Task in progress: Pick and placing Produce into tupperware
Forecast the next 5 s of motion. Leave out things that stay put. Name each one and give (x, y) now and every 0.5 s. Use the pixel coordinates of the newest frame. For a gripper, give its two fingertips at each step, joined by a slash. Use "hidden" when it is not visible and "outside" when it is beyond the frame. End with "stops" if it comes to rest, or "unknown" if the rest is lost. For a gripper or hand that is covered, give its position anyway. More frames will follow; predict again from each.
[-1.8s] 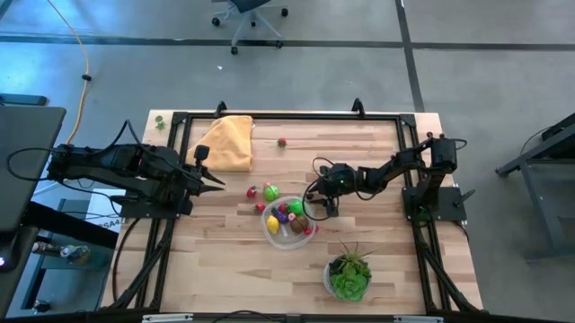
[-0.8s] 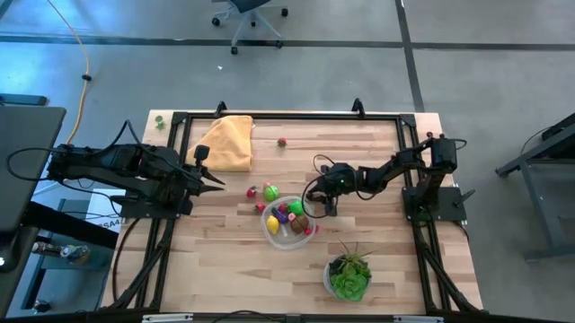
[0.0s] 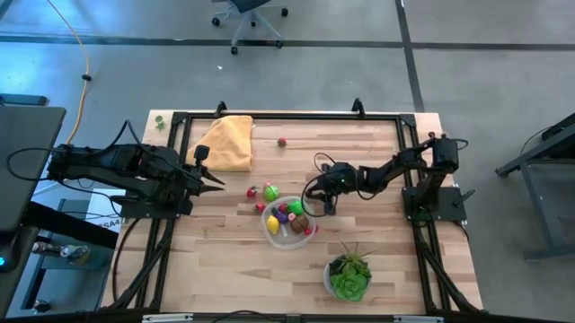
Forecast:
dark grape: (308, 195) (306, 182) (297, 194) (291, 201) (288, 207) stops
robot's right gripper: (307, 197)/(307, 192) (305, 185)/(305, 180) (302, 191)/(302, 186) (287, 211)/(287, 206) (287, 215)/(286, 210) (287, 214)/(286, 208) (287, 214)/(286, 206) (296, 192)/(296, 183) (325, 205)/(325, 196) (329, 221)/(327, 213) (320, 230)/(317, 217)

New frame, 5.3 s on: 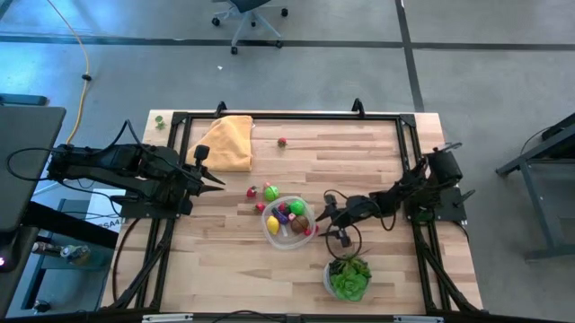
small red berry: (315, 229) (315, 229) (315, 229) (315, 229) (317, 227) (321, 218) (316, 202) (300, 198) (286, 211) stops
robot's right gripper: (317, 235)/(313, 223) (317, 236)/(313, 224) (315, 235)/(312, 225) (315, 233)/(313, 227) (315, 232)/(313, 226) (321, 224)/(320, 217) (317, 199)/(317, 192) (297, 201)/(297, 194) (287, 212)/(286, 206) stops

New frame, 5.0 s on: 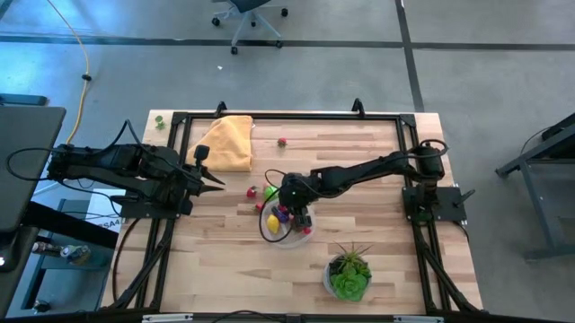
clear plastic container: (288, 222) (288, 222) (288, 222) (288, 222) (288, 222) (290, 222) (294, 226) (297, 230) stops
robot's right gripper: (286, 210)/(285, 204) (286, 213)/(285, 204) (296, 211)/(295, 202) (304, 213)/(304, 210) (309, 219)/(309, 219) (308, 231)/(308, 231) (309, 243)/(309, 243) (312, 251)/(311, 251) (304, 240)/(303, 240) (317, 163)/(317, 163) (363, 159)/(363, 159)

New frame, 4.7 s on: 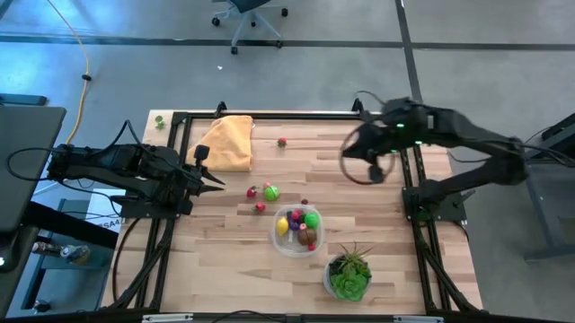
robot's left gripper: (225, 185)/(224, 188) (225, 185)/(224, 188) (225, 185)/(224, 188) (225, 185)/(224, 188) (225, 185)/(224, 188) (225, 185)/(224, 188) (229, 184)/(228, 187) (236, 183)/(235, 186) (244, 172)/(244, 175) (255, 176)/(255, 179) (248, 182)/(248, 185)
robot's right gripper: (340, 156)/(340, 156) (367, 172)/(367, 172) (374, 180)/(374, 180) stops

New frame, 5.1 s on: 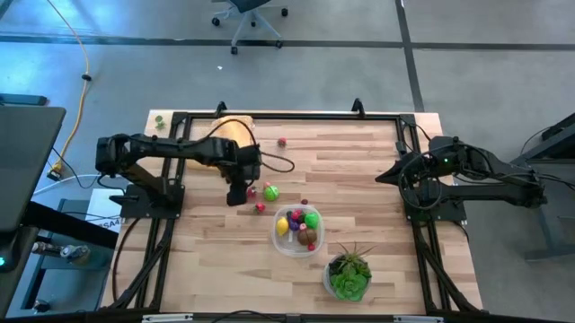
red strawberry: (252, 192) (252, 192) (252, 192) (253, 193) (253, 192) (253, 191) (259, 187) (278, 185) hidden hidden hidden
robot's left gripper: (245, 187)/(245, 190) (242, 187)/(241, 198) (249, 188)/(248, 198) (251, 187)/(250, 200) (252, 186)/(252, 197) (253, 188)/(253, 194) (257, 185)/(256, 192) (279, 172)/(278, 180) (296, 202)/(291, 211) (296, 229)/(291, 237) (293, 234)/(288, 241)

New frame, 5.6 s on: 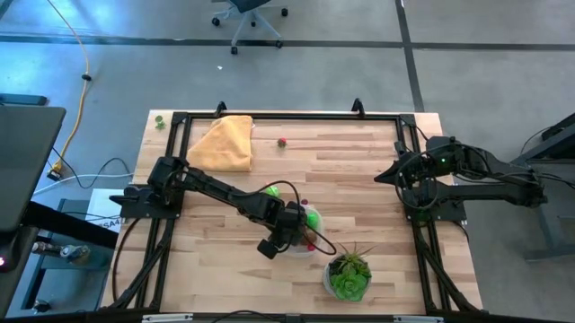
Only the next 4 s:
robot's left gripper: (293, 234)/(288, 242) (293, 232)/(287, 241) (282, 198)/(278, 208) (256, 160)/(255, 171) (253, 184)/(254, 194) (257, 198)/(256, 207) (258, 198)/(257, 213) (261, 200)/(261, 215) (262, 202)/(261, 216)

